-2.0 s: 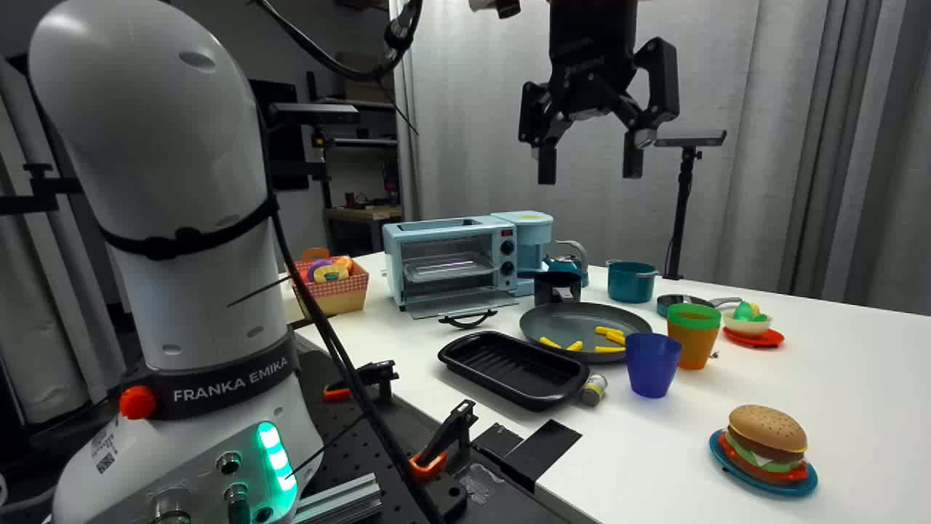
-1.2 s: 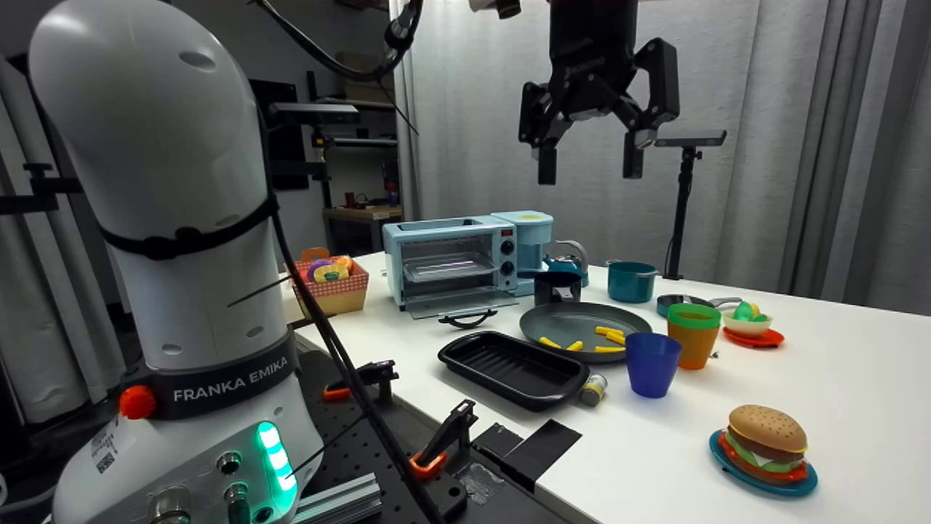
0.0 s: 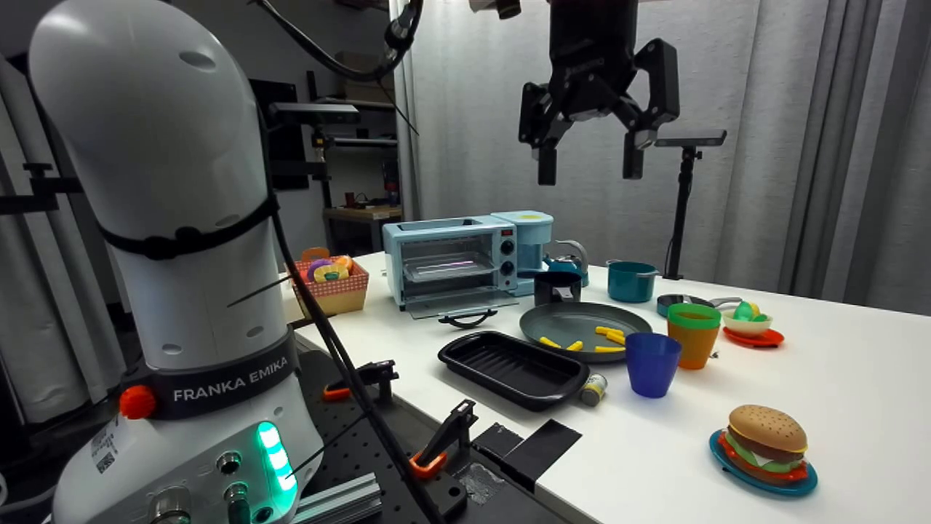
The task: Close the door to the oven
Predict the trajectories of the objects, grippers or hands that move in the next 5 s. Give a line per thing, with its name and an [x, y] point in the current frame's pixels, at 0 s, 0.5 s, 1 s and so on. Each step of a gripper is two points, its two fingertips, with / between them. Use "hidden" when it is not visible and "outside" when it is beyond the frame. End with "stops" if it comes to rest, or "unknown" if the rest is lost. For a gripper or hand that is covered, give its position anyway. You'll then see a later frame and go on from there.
gripper: [634, 176]/[554, 184] [633, 176]/[553, 184] [564, 151]/[530, 157] [523, 138]/[521, 139] [522, 151]/[521, 151] [527, 150]/[518, 152] [527, 150]/[518, 152] [537, 153]/[519, 156] [539, 169]/[539, 169] [539, 194]/[539, 194] [532, 214]/[531, 214]

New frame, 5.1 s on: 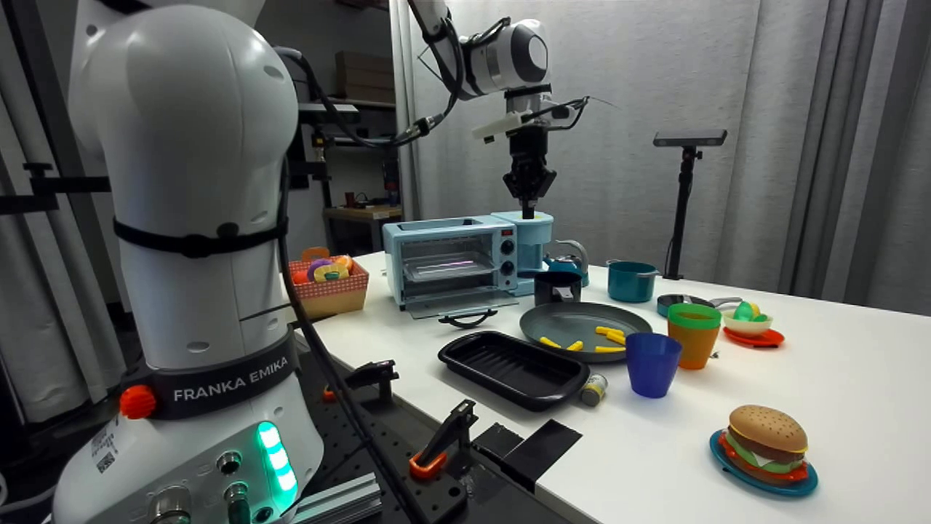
gripper: [529, 218]/[529, 218] [516, 234]/[516, 234] [513, 246]/[513, 246] [514, 255]/[514, 255] [496, 271]/[496, 271] [491, 269]/[490, 269] [492, 272]/[492, 272] [488, 272]/[488, 272] stops

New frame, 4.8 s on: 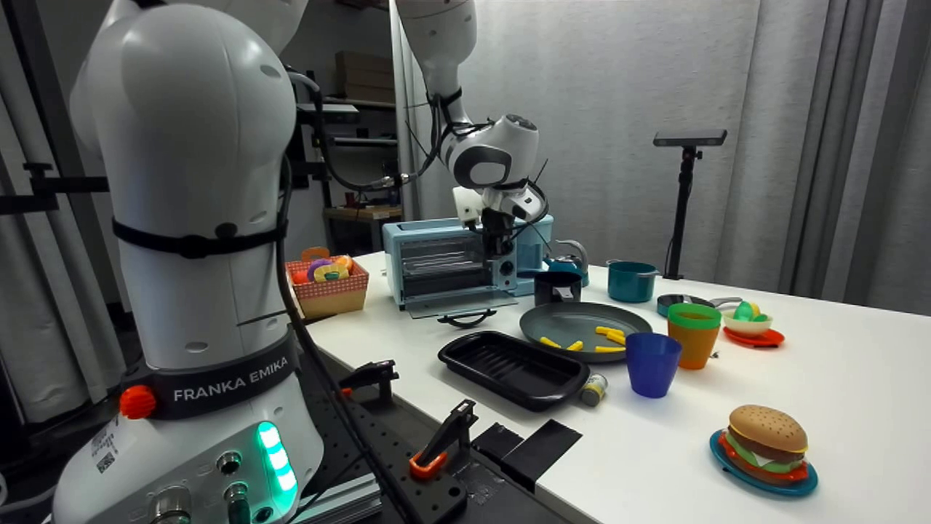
gripper: [486, 266]/[486, 266] [481, 268]/[481, 267] [484, 263]/[484, 263] [489, 257]/[489, 257] [489, 259]/[489, 259] [496, 264]/[496, 264] [506, 273]/[506, 272] [510, 280]/[510, 280] [512, 288]/[512, 288] [514, 298]/[514, 298] [513, 306]/[513, 306]

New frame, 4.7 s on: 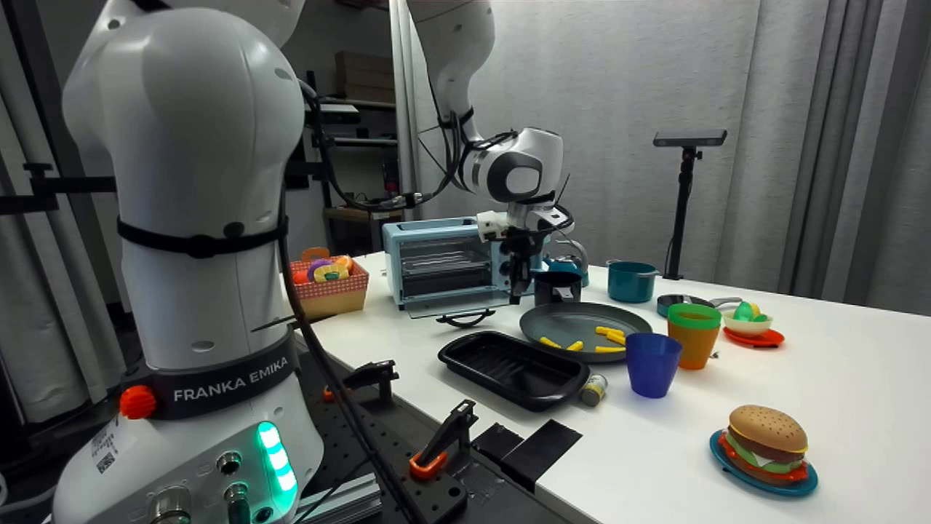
glass oven door with black handle: [463, 306] [463, 306] [463, 306] [462, 305] [460, 291] [448, 267] [444, 261] stops
gripper: [514, 303]/[513, 303] [515, 307]/[515, 306] [519, 308]/[519, 308] [517, 310]/[517, 310] [514, 289]/[514, 288] [507, 264]/[507, 264] [506, 259]/[506, 259] [511, 249]/[511, 249] [509, 233]/[509, 233] [502, 223]/[502, 223] [493, 222]/[493, 222]

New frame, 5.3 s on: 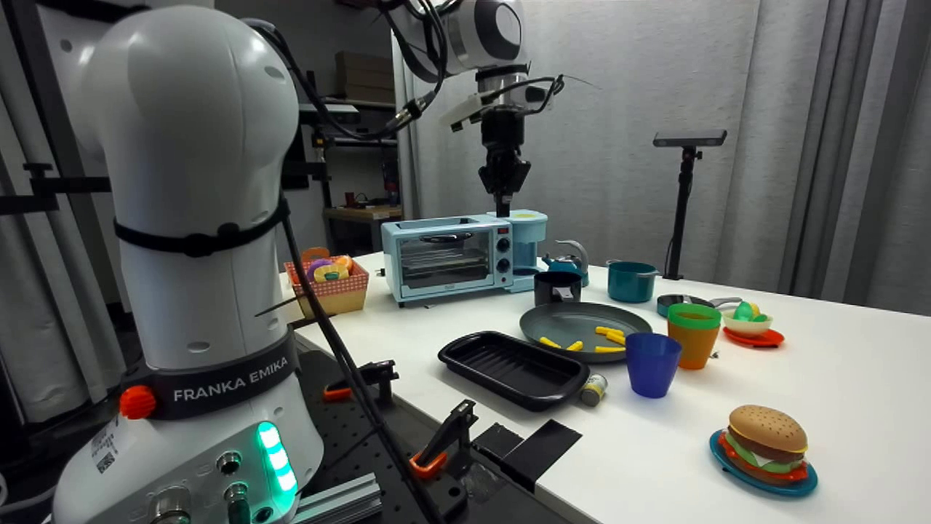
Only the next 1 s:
gripper: [505, 216]/[504, 216] [517, 212]/[517, 212] [523, 210]/[514, 211]

